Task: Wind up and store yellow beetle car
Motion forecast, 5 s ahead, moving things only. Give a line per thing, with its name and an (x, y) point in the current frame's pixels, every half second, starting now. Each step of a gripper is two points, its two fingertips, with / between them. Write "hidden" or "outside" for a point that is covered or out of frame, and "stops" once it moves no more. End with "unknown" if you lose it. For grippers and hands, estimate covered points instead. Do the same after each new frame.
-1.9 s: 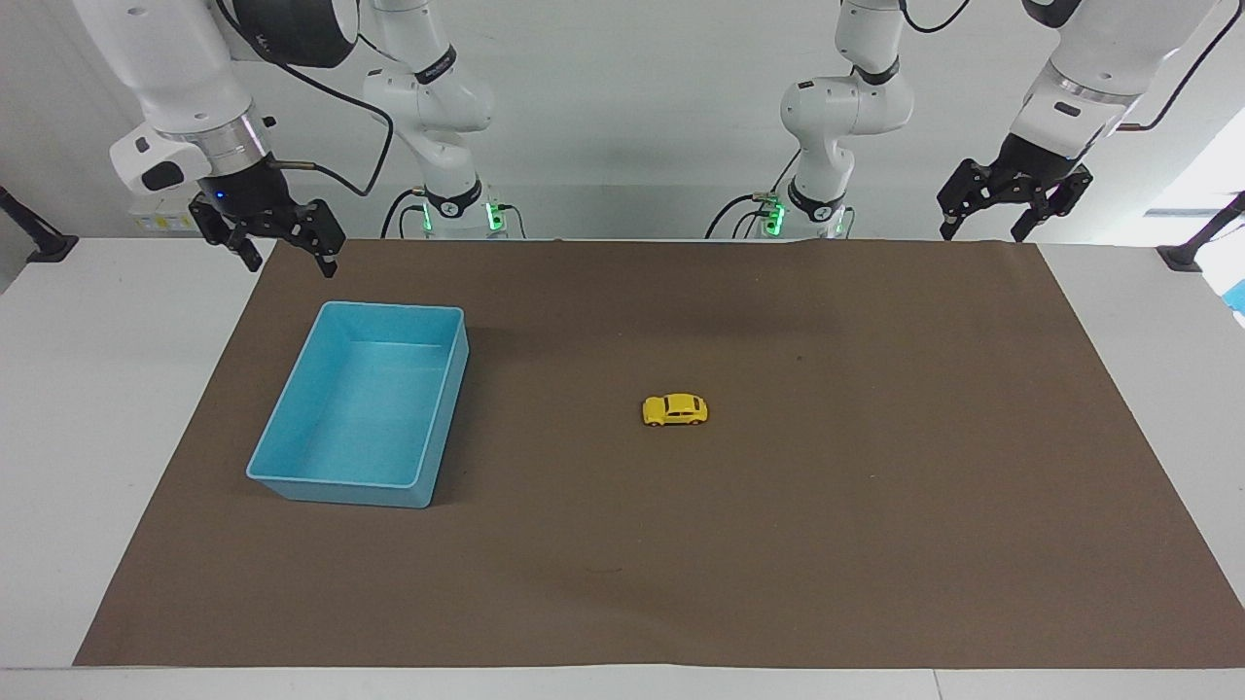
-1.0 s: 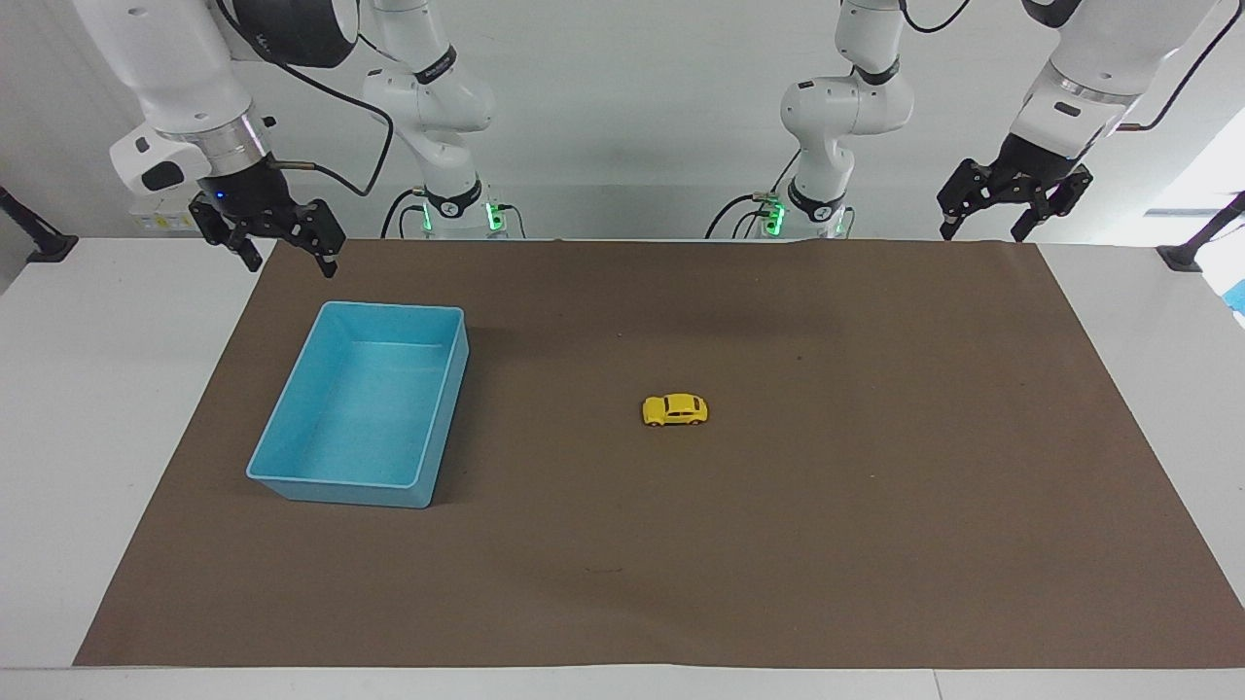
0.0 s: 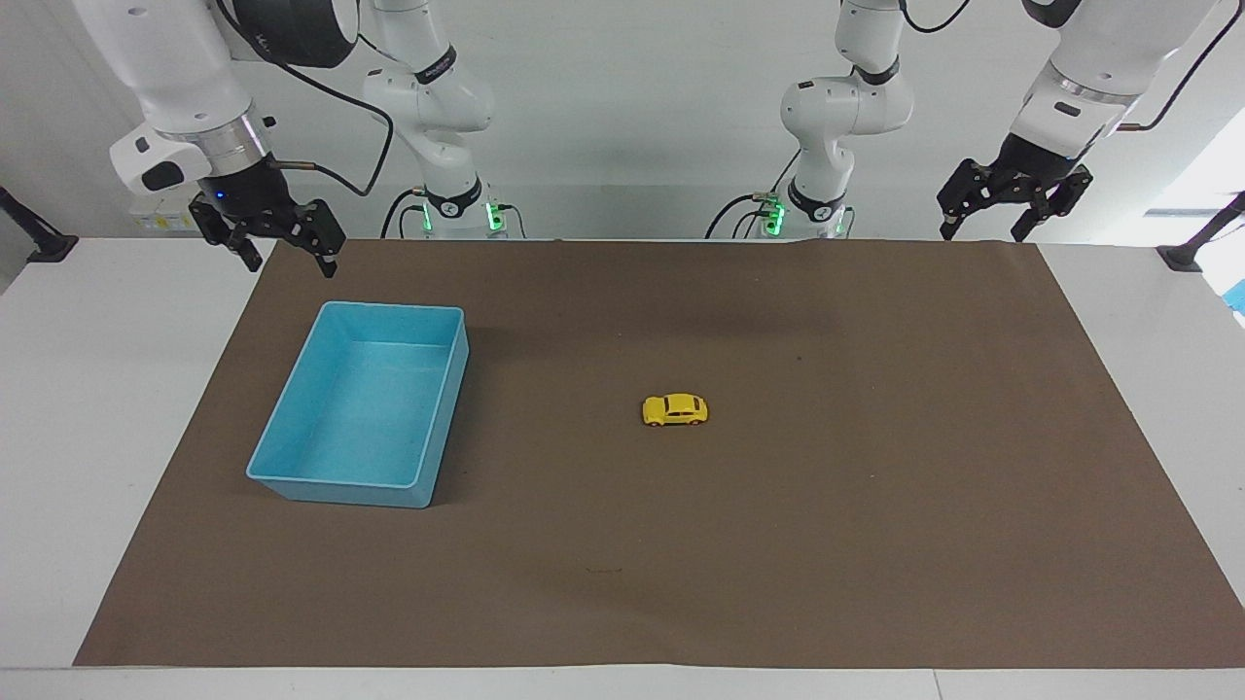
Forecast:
robot's left gripper: (950, 235)/(1017, 236) (949, 235)/(1016, 235) (949, 234)/(1016, 236) (948, 235)/(1013, 232) (949, 240)/(1005, 227) (951, 248)/(992, 221) (952, 255)/(985, 223) (978, 259)/(995, 221) (989, 267)/(972, 221) (929, 278)/(914, 232) (841, 336)/(824, 288)

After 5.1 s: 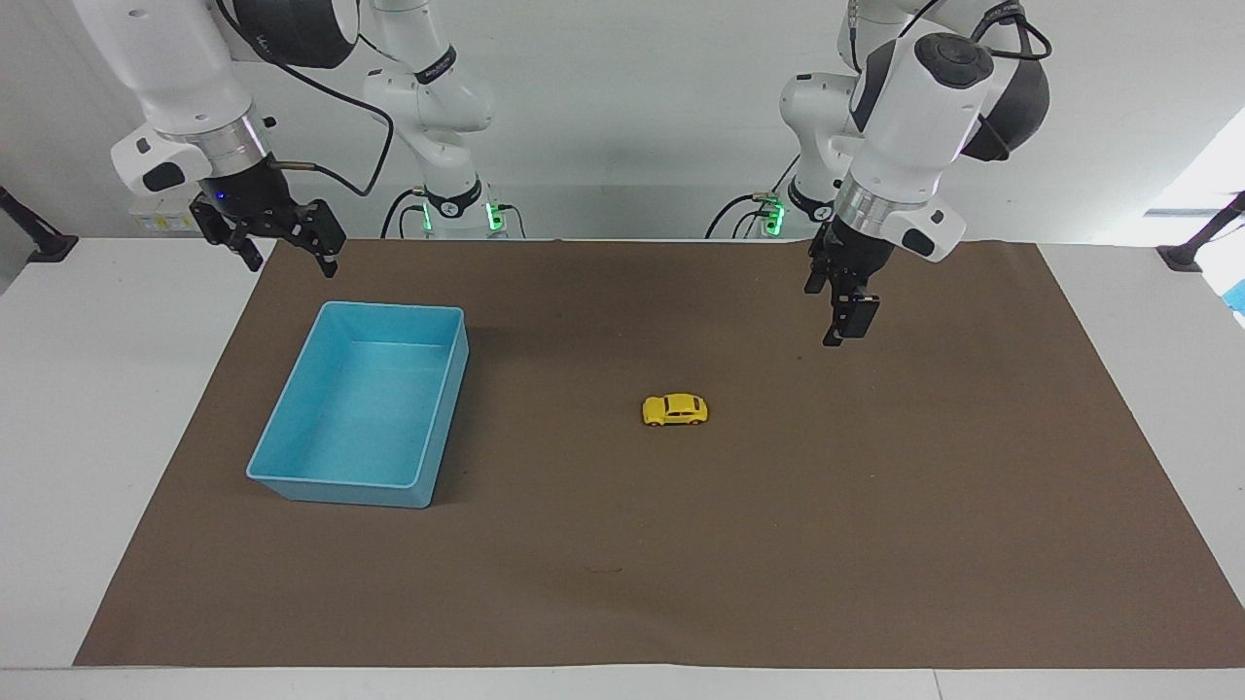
yellow beetle toy car: (675, 410) (675, 410) (675, 410) (675, 410) (675, 410) (675, 410) (675, 411) (676, 412) (683, 412) (704, 412) (730, 412)
robot's left gripper: (836, 341)/(818, 293) (758, 375)/(745, 327) (718, 398)/(706, 351) (698, 416)/(685, 370) (682, 417)/(672, 380) (683, 421)/(672, 382) (684, 424)/(673, 387) (681, 417)/(676, 399) (684, 417)/(679, 399) (706, 417)/(701, 399) (736, 418)/(729, 400)

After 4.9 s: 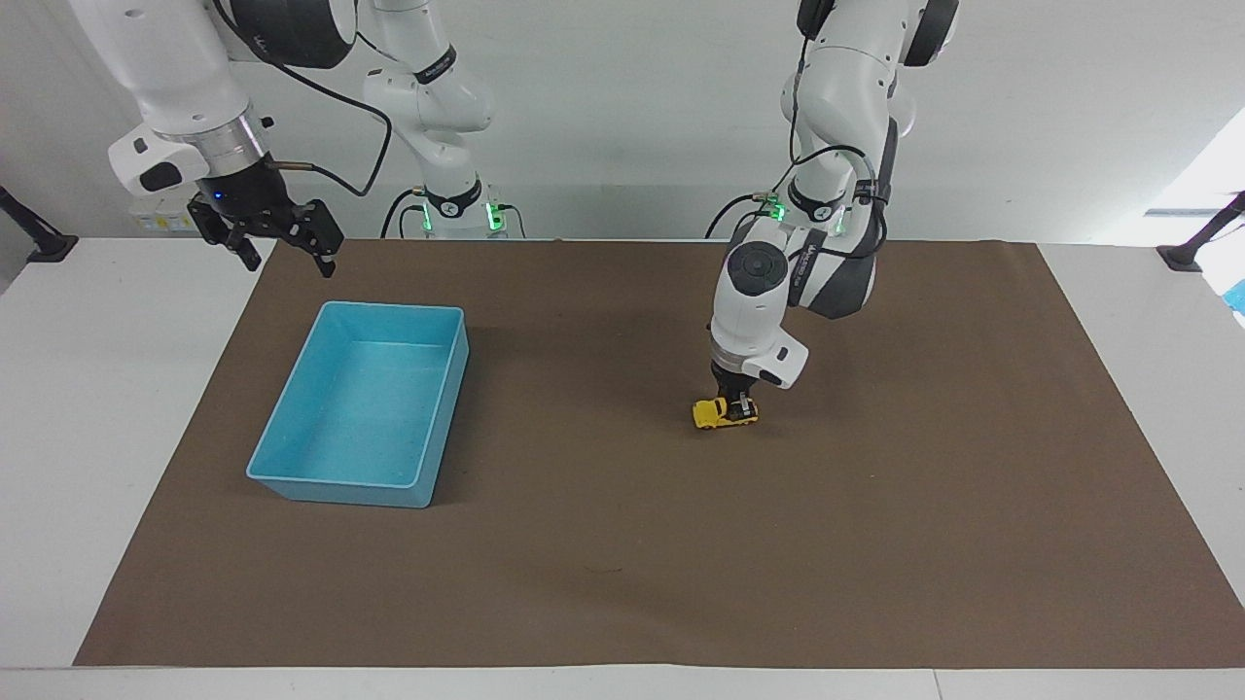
yellow beetle toy car: (726, 412) (743, 412) (735, 414) (572, 426) (488, 433) stops
robot's left gripper: (730, 418)/(724, 400) (752, 418)/(744, 400) (770, 439)/(754, 398) (773, 442)/(755, 397) (787, 450)/(768, 405) (795, 459)/(786, 412) (794, 460)/(798, 413) (837, 450)/(852, 407) (889, 426)/(915, 389) (920, 399)/(963, 368) (941, 348)/(1000, 330)
robot's right gripper: (256, 265)/(326, 271) (257, 265)/(326, 271) (257, 265)/(326, 271) (258, 265)/(327, 271) (259, 265)/(328, 272) (287, 273)/(353, 283) (335, 301)/(390, 321) (389, 325)/(428, 357) (435, 341)/(455, 384) (470, 370)/(474, 416) (477, 398)/(476, 444)

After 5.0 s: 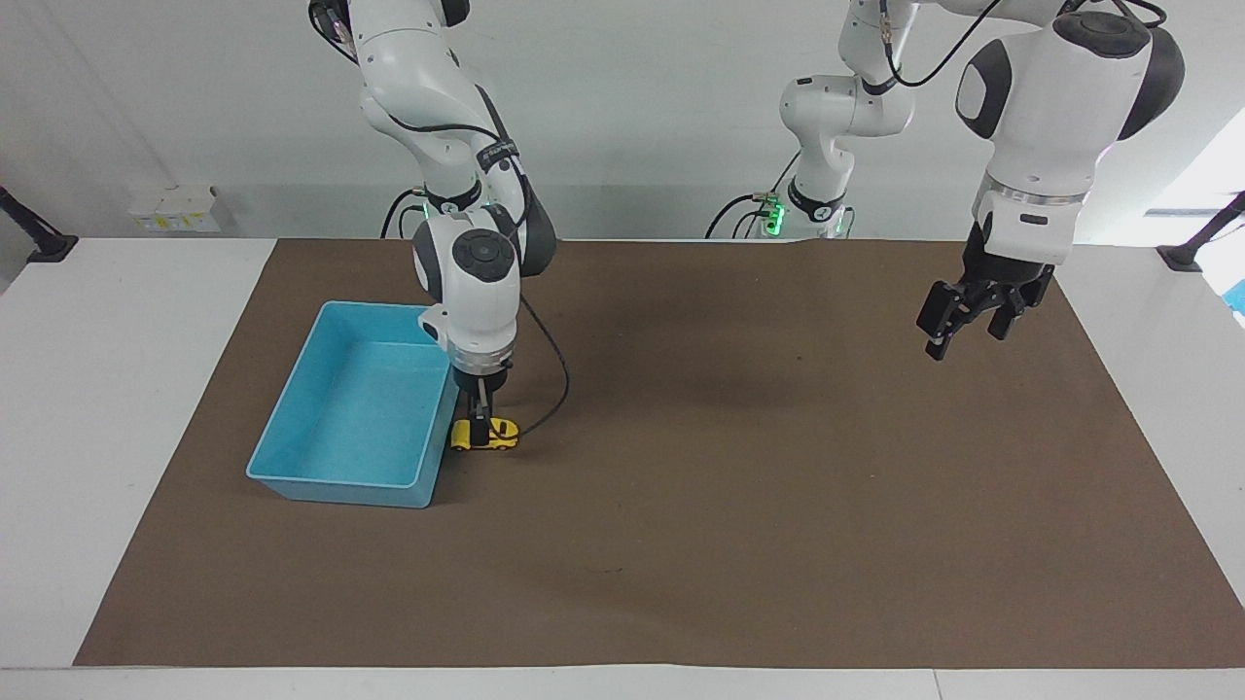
yellow beetle toy car: (484, 434) (485, 434) (497, 426) (503, 414) (493, 397) (461, 382) (410, 379) (370, 387) (363, 391) (370, 397) (375, 401)
robot's left gripper: (938, 354)/(997, 335) (978, 276)/(1045, 268) (998, 253)/(1066, 247) (960, 235)/(1029, 234) (960, 213)/(1027, 214) (954, 206)/(1020, 206) stops
robot's right gripper: (477, 397)/(476, 443) (482, 408)/(484, 451) (491, 418)/(493, 440) (504, 406)/(508, 429) (482, 377)/(491, 399) (459, 356)/(475, 375) (404, 365)/(427, 381) (357, 372)/(385, 381) (354, 378)/(384, 380) (359, 386)/(387, 387) (361, 391)/(388, 391)

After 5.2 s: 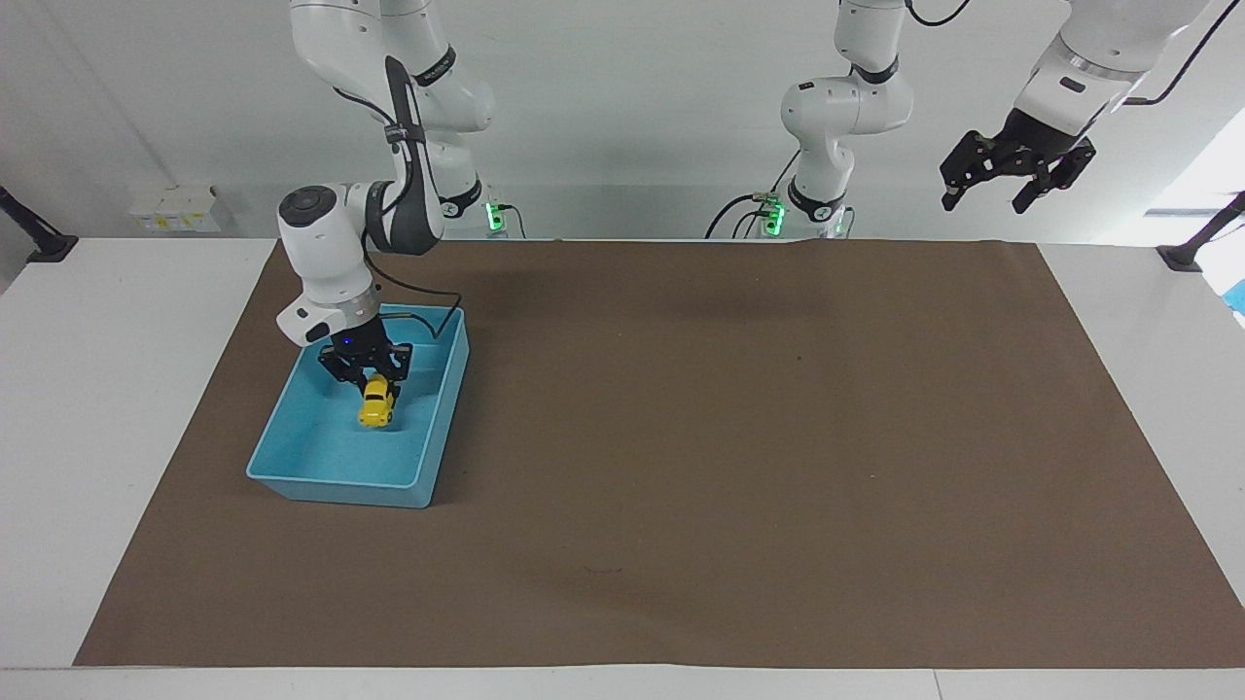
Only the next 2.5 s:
robot's right gripper: (367, 393)/(393, 393) (371, 404)/(401, 403) (336, 391)/(392, 390) (296, 372)/(358, 372) (275, 301)/(340, 308) (258, 244)/(324, 253)

